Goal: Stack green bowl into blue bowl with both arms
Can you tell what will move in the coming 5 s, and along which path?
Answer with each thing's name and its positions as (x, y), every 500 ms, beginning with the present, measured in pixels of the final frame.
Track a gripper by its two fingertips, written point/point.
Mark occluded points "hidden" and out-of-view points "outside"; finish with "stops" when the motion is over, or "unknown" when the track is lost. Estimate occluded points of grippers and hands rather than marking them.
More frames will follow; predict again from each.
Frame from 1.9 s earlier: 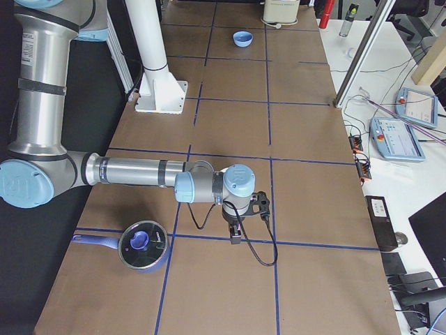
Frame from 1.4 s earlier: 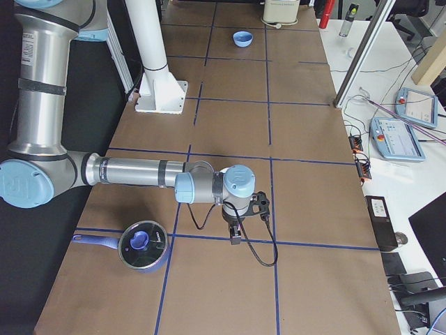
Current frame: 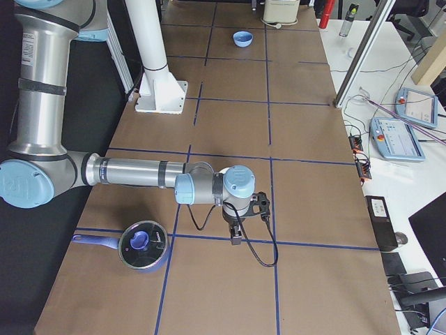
blue bowl: (242, 39) (242, 39) (243, 39) (244, 40) (243, 56) (242, 73) (241, 91) (239, 93) stops
robot's left gripper: (255, 10)/(255, 16) (250, 29)/(250, 35) (246, 35)/(246, 40) (245, 38)/(245, 39) (257, 45)/(257, 46) (248, 76)/(248, 76) (239, 88)/(240, 88) (236, 90)/(237, 91) (239, 81)/(240, 85) (253, 37)/(250, 44) (252, 1)/(248, 8)
robot's right gripper: (231, 216)/(234, 240) (230, 216)/(234, 240) (230, 217)/(233, 240) (230, 216)/(233, 240) (230, 216)/(233, 240) (230, 216)/(233, 240) (230, 216)/(233, 240) (230, 216)/(233, 240) (233, 213)/(236, 237) (240, 197)/(242, 219) (239, 173)/(238, 194)

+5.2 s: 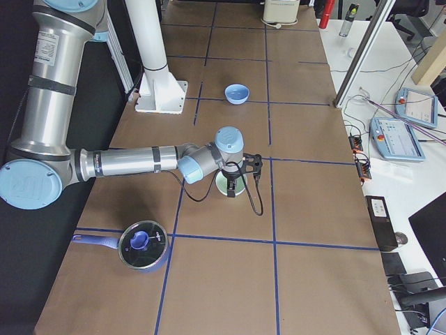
green bowl: (231, 182) (231, 182) (232, 181) (234, 168) (239, 152) (250, 123) (245, 110) (240, 97) hidden hidden hidden
robot's right gripper: (235, 173)/(233, 194) (229, 181)/(227, 201) (233, 188)/(231, 205) (228, 189)/(228, 194) (238, 161)/(237, 162) (245, 111)/(245, 112) (236, 91)/(236, 92) (234, 97)/(234, 97) (231, 99)/(231, 100) (238, 93)/(234, 99) (265, 108)/(262, 122)

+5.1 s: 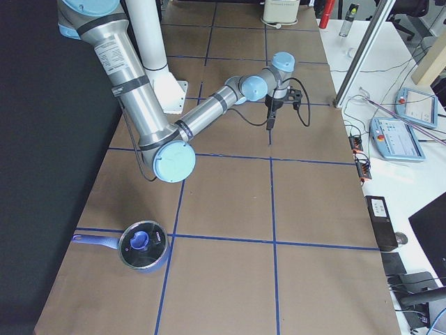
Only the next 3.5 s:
robot's right gripper: (269, 115)/(268, 130) (269, 169)/(274, 189) (228, 219)/(231, 244) (225, 223)/(226, 249) stops

